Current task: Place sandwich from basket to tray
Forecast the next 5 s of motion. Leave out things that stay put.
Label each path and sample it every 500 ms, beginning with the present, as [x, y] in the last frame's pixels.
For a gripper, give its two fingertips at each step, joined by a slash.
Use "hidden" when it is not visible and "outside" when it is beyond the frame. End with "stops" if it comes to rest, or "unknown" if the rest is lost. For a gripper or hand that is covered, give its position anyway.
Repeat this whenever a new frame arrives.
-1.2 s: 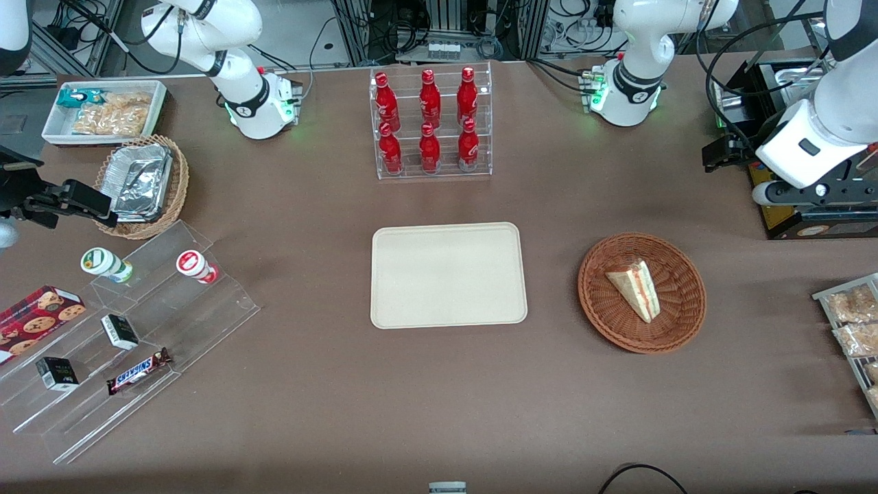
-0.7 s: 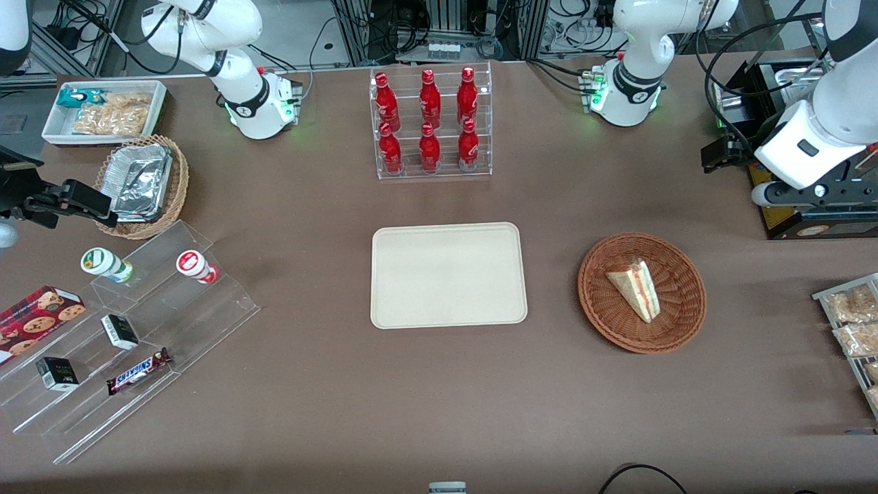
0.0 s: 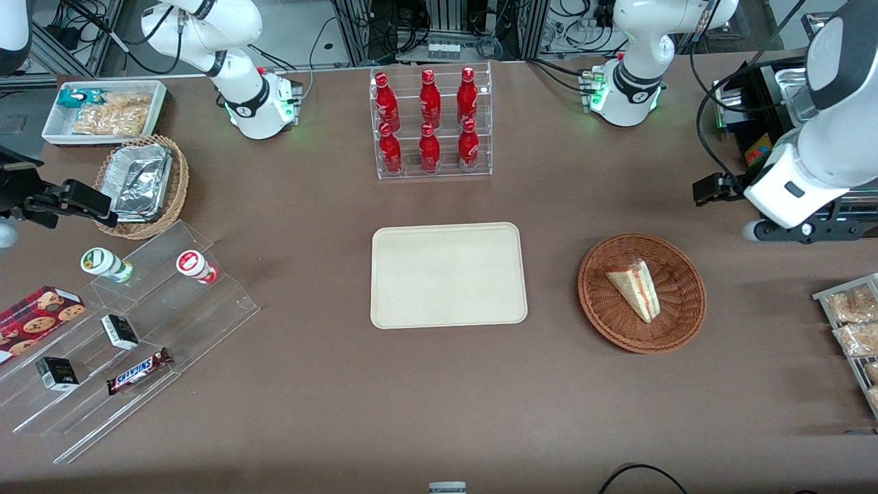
triangular wrapped sandwich: [635, 290] [635, 290] [635, 290] [635, 290] [635, 290] [632, 291] [622, 294] [611, 298] [577, 299] [503, 292] [454, 285]
gripper: [700, 201]/[755, 200] [674, 258]/[721, 249] [639, 284]/[676, 267] [623, 293]/[656, 274] [619, 294]/[651, 275] [620, 291]/[643, 277] [628, 287]/[634, 283] [641, 291]/[647, 288] [568, 279]/[574, 278] [493, 270]/[499, 270] [451, 271]/[457, 272]

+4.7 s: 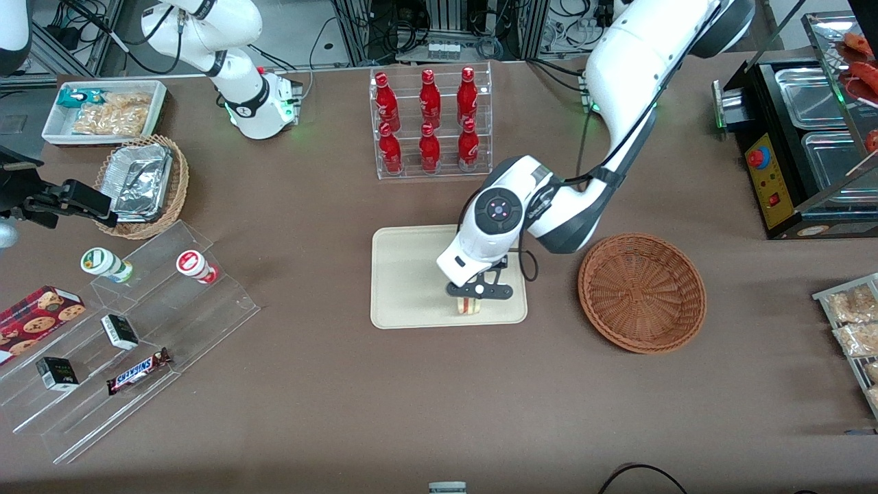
triangular wrapped sandwich: [469, 288] [443, 283] [444, 282] hidden hidden [444, 281] stops
gripper: [467, 270]/[473, 270] [442, 267]/[447, 268] [443, 269]/[452, 270] [431, 273]/[462, 274] [442, 285]/[482, 284] [552, 257]/[600, 255] [669, 196]/[725, 193] [696, 149]/[756, 140] [703, 156]/[763, 146] [692, 159]/[749, 151] [696, 146]/[753, 137]

